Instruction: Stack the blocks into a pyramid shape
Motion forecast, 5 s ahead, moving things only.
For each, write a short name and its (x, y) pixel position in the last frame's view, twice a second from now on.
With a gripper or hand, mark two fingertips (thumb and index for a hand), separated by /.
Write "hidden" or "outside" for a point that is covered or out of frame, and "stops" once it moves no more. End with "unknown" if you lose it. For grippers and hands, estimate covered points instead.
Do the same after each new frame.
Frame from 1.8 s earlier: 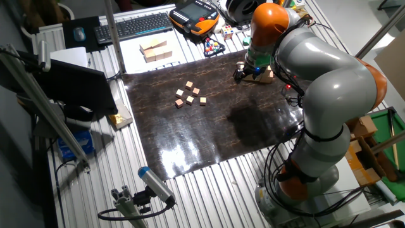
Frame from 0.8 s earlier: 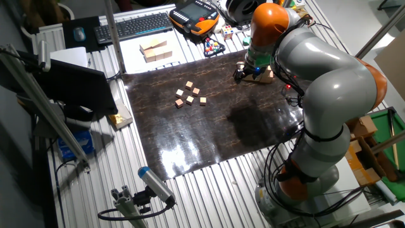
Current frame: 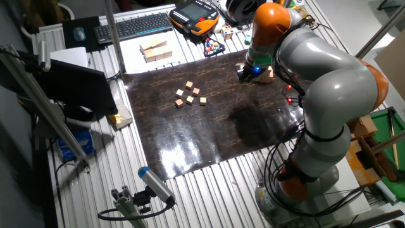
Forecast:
gripper: (240, 82)/(247, 81) (243, 82)/(243, 82) (242, 83)/(242, 83) (240, 82)/(240, 82) (237, 83)/(237, 83) (234, 84)/(234, 84) (230, 87)/(230, 87) (228, 88)/(228, 88) (227, 88)/(227, 88) (224, 87)/(224, 87) (222, 88)/(222, 88)

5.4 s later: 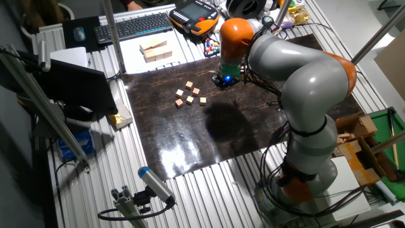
human hand: (141, 8)/(137, 10) (141, 8)/(137, 10) (148, 6)/(145, 9) (159, 3)/(156, 6) outside outside outside outside outside outside outside
gripper: (221, 89)/(221, 89) (218, 89)/(218, 89) (218, 89)/(218, 89) (218, 89)/(218, 89) (217, 89)/(217, 89) (212, 90)/(212, 90) (204, 90)/(205, 90) (196, 89)/(204, 90) (193, 88)/(204, 91) (192, 90)/(202, 92) (190, 90)/(200, 92)

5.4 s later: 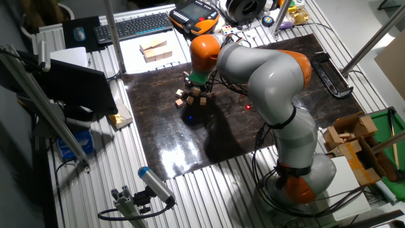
gripper: (190, 89)/(199, 92) (190, 90)/(199, 93) (190, 90)/(199, 93) (192, 91)/(198, 93) (192, 92)/(197, 93) (192, 92)/(197, 94) (190, 93)/(195, 95) (189, 94)/(194, 96) stops

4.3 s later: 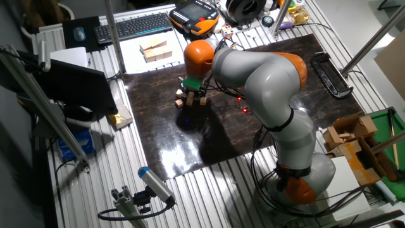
gripper: (188, 95)/(193, 97) (187, 96)/(192, 98) (187, 96)/(192, 98) (187, 97)/(192, 98) (187, 97)/(192, 98) (186, 96)/(193, 99) (186, 94)/(194, 97) (190, 93)/(199, 96) (196, 94)/(204, 96) (198, 97)/(207, 99) (198, 99)/(206, 101)

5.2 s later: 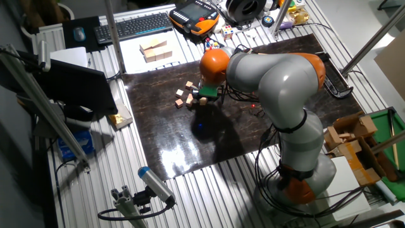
small wooden cube: (203, 101) (202, 98) (201, 95) (198, 91) (195, 90) stops
gripper: (197, 100)/(206, 101) (199, 100)/(205, 101) (199, 96)/(204, 97) (194, 91)/(200, 92) (192, 89)/(197, 91) (191, 90)/(196, 92) stops

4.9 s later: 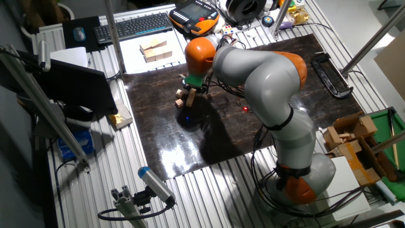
gripper: (189, 92)/(194, 93) (189, 92)/(194, 93) (189, 92)/(194, 94) (188, 92)/(195, 94) (187, 91)/(196, 94) (187, 89)/(196, 92) (185, 90)/(194, 94) (181, 95)/(190, 100) (178, 98)/(186, 103) stops

